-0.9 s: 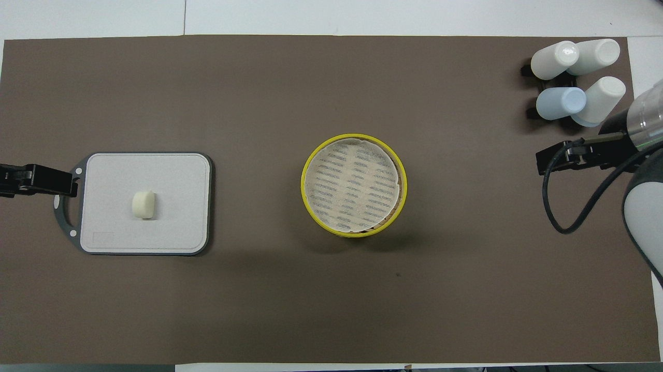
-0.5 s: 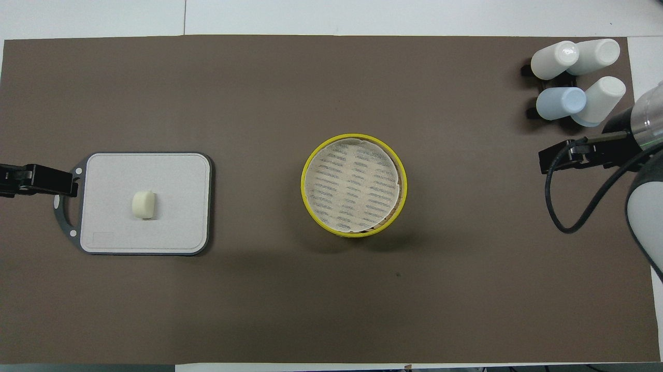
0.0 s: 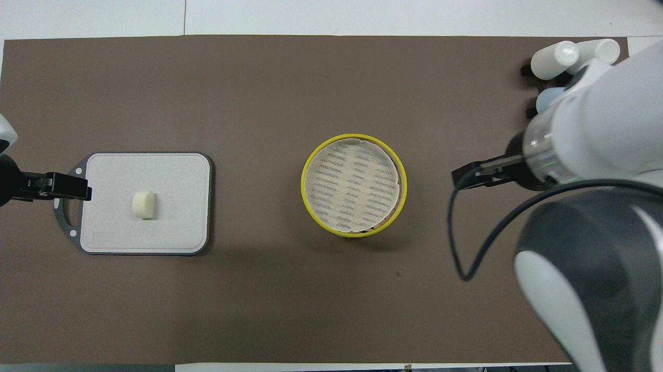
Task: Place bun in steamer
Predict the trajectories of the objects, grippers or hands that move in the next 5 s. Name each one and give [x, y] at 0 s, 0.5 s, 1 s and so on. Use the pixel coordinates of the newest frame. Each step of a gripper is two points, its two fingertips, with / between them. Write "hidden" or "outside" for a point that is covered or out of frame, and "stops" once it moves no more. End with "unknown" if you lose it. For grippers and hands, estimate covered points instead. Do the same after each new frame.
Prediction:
small white bun: [144, 205] [144, 205] [144, 205] [146, 200] [190, 183] [254, 162] hidden hidden [347, 195] hidden hidden
yellow-rimmed steamer lid: [354, 185] [354, 185] [355, 185] [383, 183] [478, 171] [599, 151] [601, 146] [601, 148] hidden [372, 187] [360, 190]
robot's left gripper: [85, 193]/[31, 195] [131, 208]/[89, 206] [161, 208]/[125, 205] [153, 207]/[140, 206] [160, 180]/[150, 181] [323, 173]/[312, 176] [352, 197]/[341, 199] [362, 192]/[330, 201] [245, 168]/[200, 181] [100, 187]/[48, 191] [80, 193]/[25, 196]
robot's right gripper: [516, 172]/[460, 182] [320, 178]/[274, 181] [313, 192]/[276, 196] [313, 196]/[301, 197] [413, 170]/[408, 171] [525, 169]/[520, 171] [530, 171]/[526, 173] [523, 169]/[519, 171] [414, 161]/[410, 163] [323, 199]/[318, 200] [309, 205]/[305, 206]

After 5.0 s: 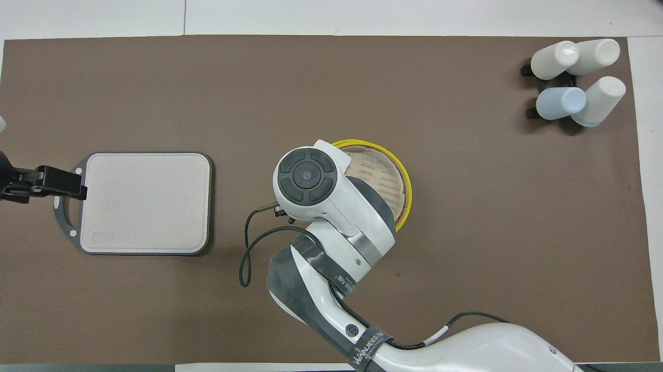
robot's left gripper: [80, 193]/[26, 196] [68, 192]/[10, 193] [70, 189]/[13, 190] [72, 186]/[16, 187] [70, 185]/[14, 186] stops
robot's right gripper: [310, 204]/[306, 205] [310, 199]/[306, 200] [308, 192]/[304, 193] [305, 193]/[301, 193] [322, 195]/[295, 201] [398, 170]/[352, 173] [536, 177]/[480, 184] [599, 196]/[540, 202] [625, 178]/[569, 184] stops

